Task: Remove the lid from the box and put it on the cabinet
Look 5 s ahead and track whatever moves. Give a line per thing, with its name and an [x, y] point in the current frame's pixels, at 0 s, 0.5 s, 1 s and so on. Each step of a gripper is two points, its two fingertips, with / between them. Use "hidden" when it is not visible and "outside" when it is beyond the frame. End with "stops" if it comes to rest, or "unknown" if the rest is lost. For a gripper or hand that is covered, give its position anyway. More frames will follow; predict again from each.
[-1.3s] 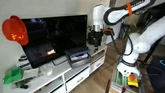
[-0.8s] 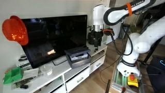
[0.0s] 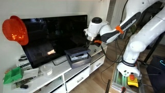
gripper: [88, 44]/[86, 50] [86, 44]/[84, 50] [86, 44]/[84, 50] [86, 43]/[85, 50] [82, 48]/[83, 55] [80, 49]/[80, 55] [79, 51]/[79, 55] [79, 51]/[79, 52] [79, 50]/[79, 50] [78, 48]/[78, 48] [78, 46]/[78, 46]

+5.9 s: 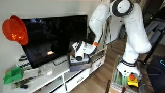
dark blue box lid: [81, 46] [82, 44] [82, 44] [82, 45] [82, 46] [80, 48] [74, 50] [67, 51] [64, 52] [58, 55] [51, 58]
dark blue box with contents: [79, 62] [80, 62] [80, 66] [80, 76] [80, 87] [80, 89] stops
gripper: [79, 42]/[79, 42] [80, 40]/[80, 40] [81, 39]/[81, 39] [81, 39]/[81, 39] [80, 41]/[80, 41] [78, 42]/[78, 42] [73, 44]/[73, 44] [67, 42]/[67, 42] [67, 43]/[67, 43] [54, 48]/[54, 48] [48, 53]/[48, 53]

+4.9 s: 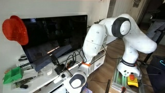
dark blue box lid: [52, 58] [49, 60] [48, 62] [47, 64] [46, 65] [47, 66] [46, 68] [45, 69] [44, 70] stops
gripper: [49, 53]/[49, 53] [47, 55]/[47, 55] [46, 57]/[46, 57] [47, 60]/[47, 60] [47, 60]/[47, 60] [48, 61]/[48, 61] [48, 64]/[48, 64] [47, 66]/[47, 66] [46, 70]/[46, 70] [46, 72]/[46, 73] [47, 72]/[47, 76]

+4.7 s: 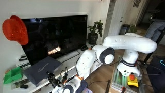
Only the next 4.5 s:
gripper: [47, 72]/[46, 74] [48, 73]/[47, 78] [47, 73]/[46, 80] [45, 71]/[44, 79] [45, 76]/[45, 83] [42, 80]/[43, 87] [36, 86]/outside [38, 82]/[41, 92] [41, 75]/[42, 89] [53, 66]/[52, 79]

